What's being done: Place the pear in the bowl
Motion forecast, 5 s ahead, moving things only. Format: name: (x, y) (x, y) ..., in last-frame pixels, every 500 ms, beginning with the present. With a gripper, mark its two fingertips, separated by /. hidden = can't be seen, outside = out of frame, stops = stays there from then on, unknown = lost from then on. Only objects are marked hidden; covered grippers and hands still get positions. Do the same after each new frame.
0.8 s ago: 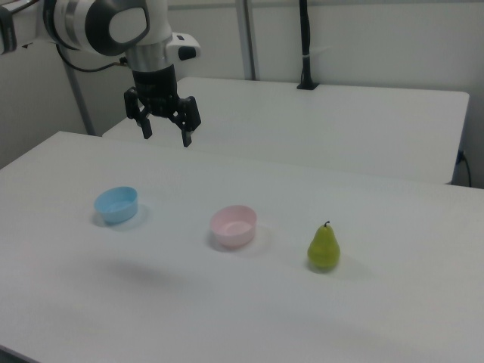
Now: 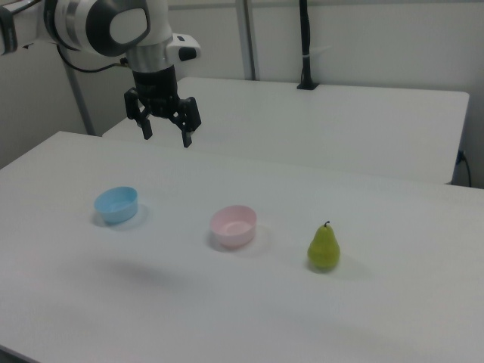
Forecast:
black robot gripper: (147, 138)/(187, 147) (147, 138)/(187, 147) (149, 140)/(189, 147) (183, 151)/(224, 156) (224, 165)/(266, 167) (265, 180)/(308, 179) (282, 201)/(325, 200) (294, 223)/(337, 224) (301, 234)/(339, 235) (305, 238)/(336, 239) (308, 241)/(333, 242)

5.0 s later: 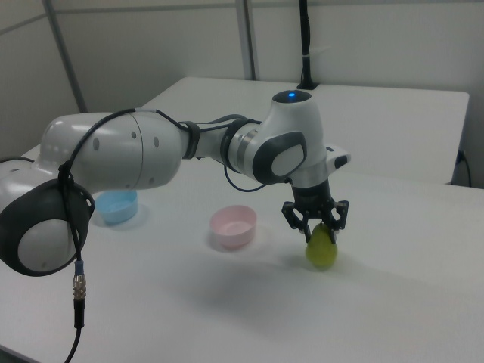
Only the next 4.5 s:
green pear: (321, 247) (301, 212) (275, 200) (248, 193) (221, 186) (227, 200) (232, 214) (236, 223) stops
black robot gripper: (309, 242)/(334, 243) (288, 209)/(314, 209) (262, 198)/(288, 198) (236, 191)/(260, 191) (210, 184)/(233, 184) (213, 194)/(239, 195) (216, 205)/(245, 206) (209, 199)/(241, 200) (184, 166)/(219, 169) (158, 134)/(196, 137)

